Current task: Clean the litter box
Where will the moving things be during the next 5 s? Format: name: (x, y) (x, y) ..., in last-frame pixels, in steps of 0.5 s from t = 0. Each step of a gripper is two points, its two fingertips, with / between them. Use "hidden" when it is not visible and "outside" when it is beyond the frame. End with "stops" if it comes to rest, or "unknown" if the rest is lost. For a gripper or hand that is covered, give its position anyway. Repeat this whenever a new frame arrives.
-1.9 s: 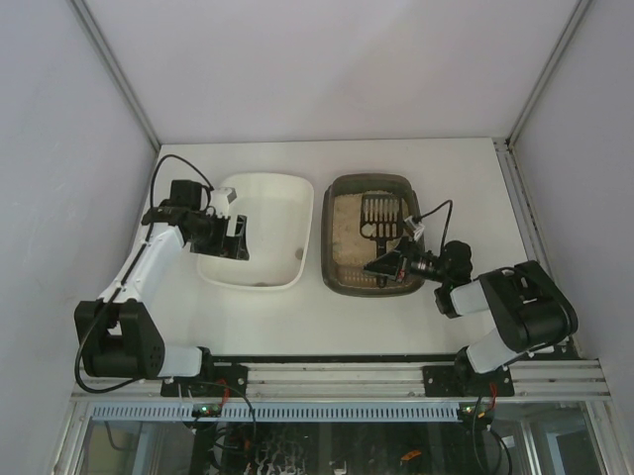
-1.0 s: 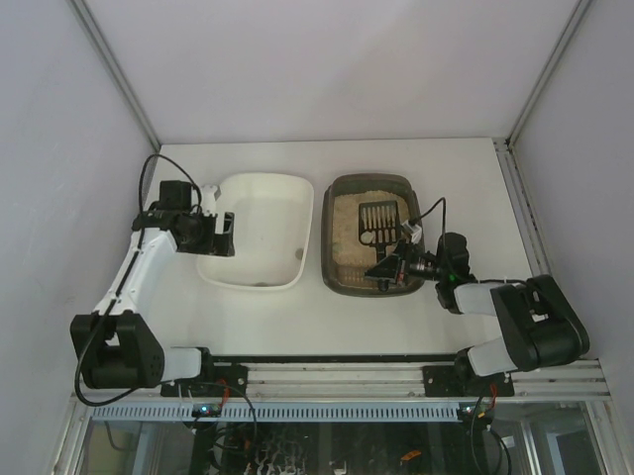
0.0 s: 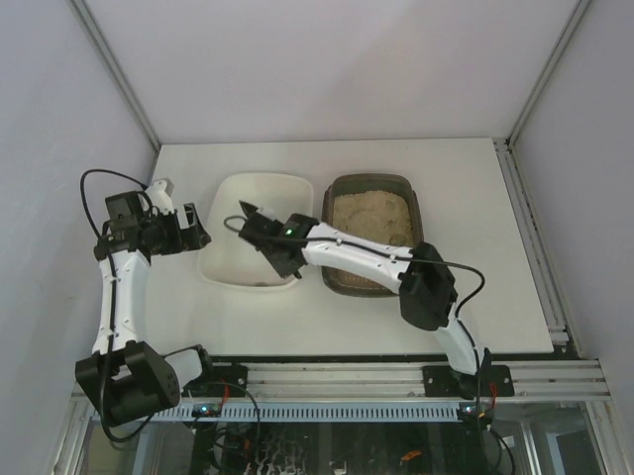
black slotted litter scoop: (272, 237) (280, 234) (334, 237) (387, 240) (391, 234) (388, 227) (380, 221) (391, 219) (390, 222) (383, 225) (374, 229)
robot's left gripper: (177, 243)/(208, 238) (180, 243)/(211, 239) (235, 225)/(263, 230) (292, 205)/(315, 204) (286, 207)/(310, 207) (284, 209)/(308, 210) (283, 211)/(308, 211) (282, 211)/(308, 211) (280, 213)/(307, 212) stops
robot's right gripper: (291, 266)/(295, 264) (312, 263)/(315, 260) (371, 270)/(375, 268) (395, 288)/(400, 289) (397, 285)/(402, 285) (397, 275)/(401, 275) (381, 270)/(385, 270) (387, 264)/(391, 264) (383, 270)/(387, 270) (372, 272)/(376, 273) (358, 272)/(362, 273)

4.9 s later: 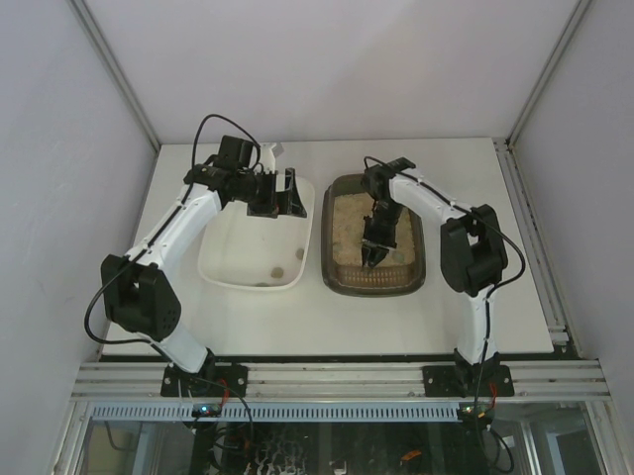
black slotted litter scoop: (377, 228) (366, 233) (370, 242) (377, 246) (372, 232) (375, 228) (374, 228) (368, 229) (368, 232) (354, 221) (319, 196)
round litter clump: hidden hidden (358, 245) (364, 243) (360, 225) (362, 229) (370, 228) (365, 225) (365, 232) (343, 224) (311, 202)
robot's left gripper: (279, 215)/(305, 214) (278, 216)/(305, 215) (275, 220)/(301, 220) (257, 218)/(283, 221) (225, 250)/(254, 262) (219, 268)/(248, 280) (218, 266)/(247, 278) (218, 266)/(246, 278) (218, 267)/(247, 279) (218, 268)/(247, 280) (201, 250)/(231, 256)
robot's right gripper: (364, 273)/(368, 274) (349, 267)/(353, 269) (357, 277)/(360, 279) (366, 281)/(368, 283) (356, 267)/(358, 269) (358, 266)/(359, 267) (357, 263)/(357, 265) (351, 264)/(351, 265) (350, 268)/(350, 270) (348, 265)/(348, 267) (303, 226)/(305, 227)

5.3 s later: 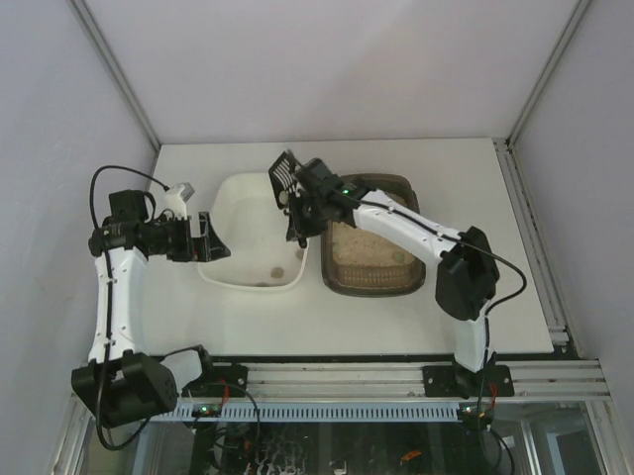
black slotted litter scoop: (288, 190) (291, 198) (293, 205) (351, 228) (363, 222) (374, 217) (373, 214) (378, 213) (390, 217) stops
round litter clump: (284, 197) (256, 235) (228, 274) (217, 268) (217, 268) (217, 268) (217, 268) (217, 268) (217, 268) (217, 268) hidden
robot's left gripper: (202, 252)/(229, 252) (194, 256)/(223, 253) (191, 257)/(222, 252) (269, 193)/(296, 193) (287, 197)/(313, 193) (264, 190)/(290, 180) (265, 189)/(290, 180) (267, 191)/(292, 181) (270, 193)/(294, 183) (269, 199)/(293, 190) (256, 209)/(283, 203)
robot's right gripper: (289, 239)/(293, 239) (299, 243)/(303, 241) (319, 238)/(323, 236) (404, 265)/(408, 263) (398, 262)/(402, 261) (403, 259)/(407, 257) (400, 253)/(404, 252) (384, 254)/(388, 254) (380, 259)/(384, 260) (377, 258)/(381, 258) (367, 272)/(370, 273)

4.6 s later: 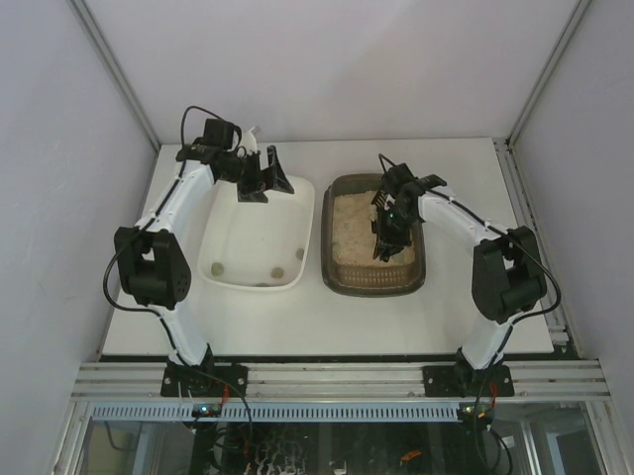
black slotted litter scoop: (386, 218) (385, 219) (383, 220) (381, 222) (382, 224) (382, 227) (370, 230) (358, 226) (317, 226) (285, 226) (310, 226)
small litter clump: hidden hidden hidden (375, 212) (380, 215) (384, 218) (365, 226) (345, 228) hidden hidden (272, 234)
robot's left gripper: (269, 200)/(293, 191) (249, 217)/(275, 213) (211, 263)/(242, 270) (196, 265)/(229, 272) (190, 273)/(222, 275) (190, 276)/(222, 277) (189, 274)/(221, 276) stops
robot's right gripper: (375, 257)/(379, 258) (364, 273)/(367, 274) (357, 256)/(358, 258) (363, 257)/(363, 258) (372, 267)/(372, 267) (368, 258)/(368, 260) (361, 266)/(362, 268) (349, 264)/(350, 265) (279, 249)/(283, 249) (302, 262)/(306, 260) (311, 260)/(315, 258)

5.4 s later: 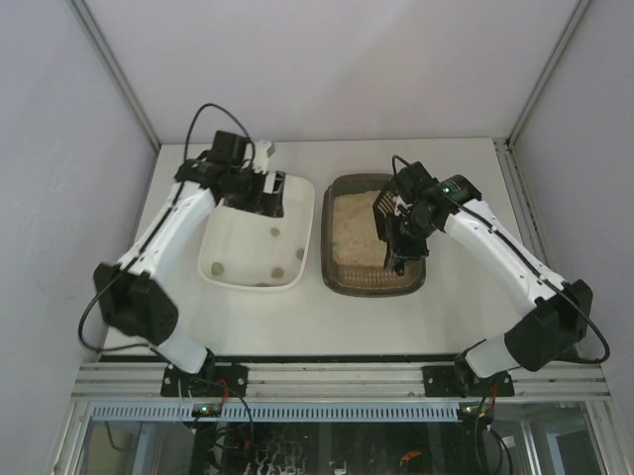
black slotted litter scoop: (389, 224) (379, 230) (368, 236) (360, 241) (357, 241) (358, 239) (362, 234) (383, 233) (377, 230) (366, 230) (366, 233)
round litter clump: (336, 246) (336, 246) (336, 246) (336, 246) (338, 245) (343, 241) (348, 233) (370, 225) (365, 221) (357, 223) (364, 234)
robot's left gripper: (251, 207)/(282, 214) (302, 206)/(331, 200) (316, 225)/(345, 213) (318, 227)/(343, 210) (318, 225)/(341, 206) (317, 223)/(340, 205) (306, 219)/(329, 201) (270, 200)/(298, 193) (215, 219)/(247, 218) (202, 235)/(235, 238) (215, 242)/(246, 245)
robot's right gripper: (385, 269)/(390, 270) (366, 277)/(370, 279) (357, 271)/(361, 273) (351, 270)/(355, 273) (342, 268)/(345, 270) (348, 268)/(351, 270) (352, 265)/(354, 268) (365, 284)/(367, 285) (356, 268)/(357, 269) (345, 264)/(345, 266) (341, 271)/(341, 273)

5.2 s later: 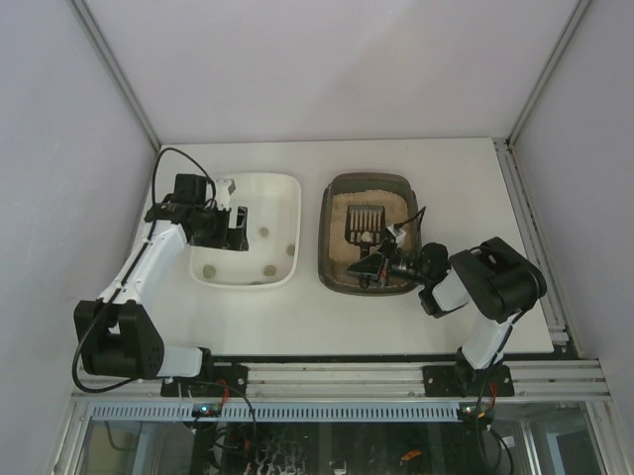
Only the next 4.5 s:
black slotted litter scoop: (366, 234) (364, 233) (362, 232) (357, 230) (301, 222) (278, 222) (285, 227) (289, 222) (338, 196) (410, 192)
round litter clump: (367, 237) (367, 235) (363, 233) (356, 231) (294, 230) (272, 233) hidden (287, 261) stops
robot's left gripper: (217, 244)/(247, 247) (223, 247)/(251, 252) (208, 247)/(236, 248) (200, 248)/(228, 247) (169, 243)/(200, 238) (169, 245)/(199, 239) (171, 247)/(201, 240) (174, 251)/(206, 243) (170, 231)/(202, 223) (254, 191)/(288, 204)
robot's right gripper: (345, 268)/(345, 270) (347, 277)/(347, 279) (346, 275)/(347, 276) (339, 269)/(339, 271) (286, 262)/(288, 264) (283, 269)/(287, 269) (304, 261)/(308, 259) (301, 256)/(304, 254) (322, 240)/(326, 239) (394, 247)/(398, 246)

